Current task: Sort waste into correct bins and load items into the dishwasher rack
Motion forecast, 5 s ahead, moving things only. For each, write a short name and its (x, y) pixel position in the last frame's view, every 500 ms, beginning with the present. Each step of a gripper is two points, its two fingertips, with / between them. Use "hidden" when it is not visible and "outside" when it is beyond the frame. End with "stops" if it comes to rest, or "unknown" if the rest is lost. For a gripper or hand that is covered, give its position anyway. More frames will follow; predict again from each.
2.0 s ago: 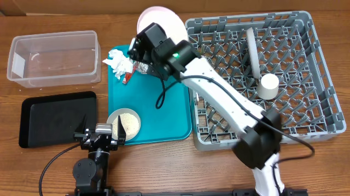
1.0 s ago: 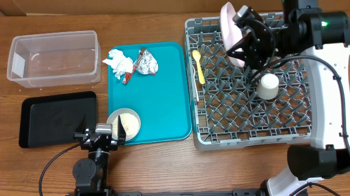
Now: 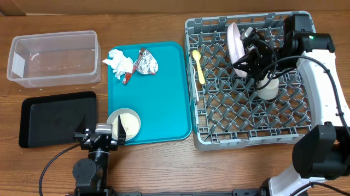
robot's left gripper: (87, 115)/(118, 117) (87, 115)/(118, 117) (87, 115)/(118, 117) (87, 115)/(118, 117) (87, 115)/(118, 117) (87, 115)/(118, 117) (93, 114)/(123, 117) (95, 119)/(124, 120) (83, 113)/(114, 105) (109, 103)/(135, 98) (108, 101)/(135, 97)
robot's right gripper: (234, 66)/(234, 66) (233, 63)/(236, 59) (215, 54)/(216, 54) (185, 70)/(185, 70) (221, 68)/(223, 67) (233, 73)/(272, 72) (268, 62)/(309, 67) (267, 65)/(307, 70) (263, 63)/(303, 68) (256, 74)/(297, 76) (283, 102)/(326, 99)

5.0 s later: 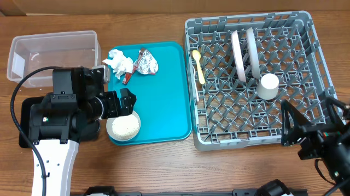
white bowl: (124, 125) (124, 125) (124, 125) (124, 125) (122, 123) (121, 121) (104, 119) (84, 116) (67, 114) (63, 114) (60, 113)
white rice: (125, 126) (125, 126) (125, 126) (125, 126) (124, 124) (123, 122) (105, 123) (84, 123) (67, 124) (67, 129) (67, 132)
robot's left gripper: (108, 101)/(135, 97) (106, 102)/(133, 97) (120, 115)/(139, 112) (132, 119)/(144, 117) (136, 120)/(142, 119) (138, 121)/(138, 121) (133, 103)/(133, 103) (83, 98)/(83, 98) (78, 107)/(79, 107) (75, 111)/(75, 111) (63, 112)/(64, 111)
robot's right gripper: (283, 102)/(326, 99) (276, 108)/(318, 104) stops

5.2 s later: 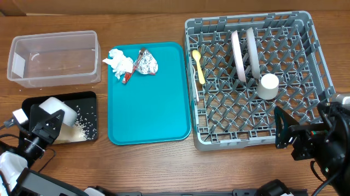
white bowl: (59, 112) (60, 113) (62, 113) (90, 95) (136, 71) (192, 51) (200, 53) (206, 54) (208, 55) (212, 54) (213, 61)
robot's left gripper: (63, 111)/(63, 111) (63, 112)/(63, 111) (64, 112)/(64, 112) (84, 106)/(84, 106) (146, 78)/(147, 78) (198, 59)/(198, 59) (201, 55)/(201, 55) (209, 54)/(209, 53) (212, 56)/(212, 56) (214, 55)/(214, 55) (214, 62)/(214, 62)

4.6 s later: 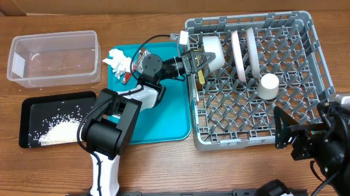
white bowl: (213, 53) (213, 63) stops
robot's left gripper: (215, 55)/(215, 55) (215, 63)/(215, 63) (215, 62)/(216, 63) (206, 62)/(208, 61) (197, 60)/(197, 60) (208, 60)/(208, 60) (206, 64)/(206, 64) (197, 55)/(197, 55) (195, 53)/(195, 53) (188, 47)/(188, 47) (124, 56)/(136, 52)

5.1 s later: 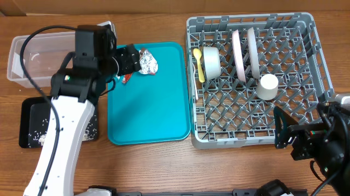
crumpled foil wrapper: (146, 62) (146, 62) (146, 62) (149, 71) (100, 26) (83, 62) (83, 62) (83, 62) (83, 62) hidden (83, 61)
crumpled white napkin: hidden hidden hidden hidden (119, 63) (119, 63) (119, 63) (119, 63) (120, 64) (106, 55) (64, 68)
robot's left gripper: (114, 60)/(139, 53) (126, 55)/(145, 53) (136, 60)/(148, 61) (141, 72)/(141, 72) (87, 37)/(87, 37) (79, 59)/(90, 56) (114, 53)/(131, 53) (117, 61)/(125, 61) (123, 69)/(123, 69) (91, 43)/(91, 43) (63, 58)/(75, 53)

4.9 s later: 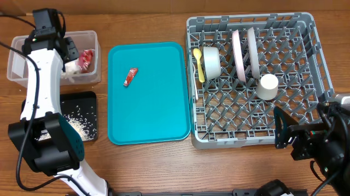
red sauce packet: (131, 77) (131, 77) (131, 77) (127, 82) hidden (75, 57) (75, 63) hidden hidden hidden hidden
robot's left gripper: (58, 58)/(69, 54) (116, 57)/(128, 58) (124, 74)/(134, 75) (128, 80)/(128, 80) (115, 38)/(115, 38) (62, 56)/(85, 49) (48, 53)/(82, 43) (47, 74)/(86, 63) stops
robot's right gripper: (275, 109)/(317, 105) (275, 109)/(317, 105) (275, 109)/(317, 105) (275, 109)/(317, 105) (275, 108)/(317, 105) (275, 109)/(317, 105) (275, 108)/(317, 105) (275, 108)/(317, 105) (275, 108)/(317, 105) (288, 93)/(331, 97) (261, 104)/(292, 104)

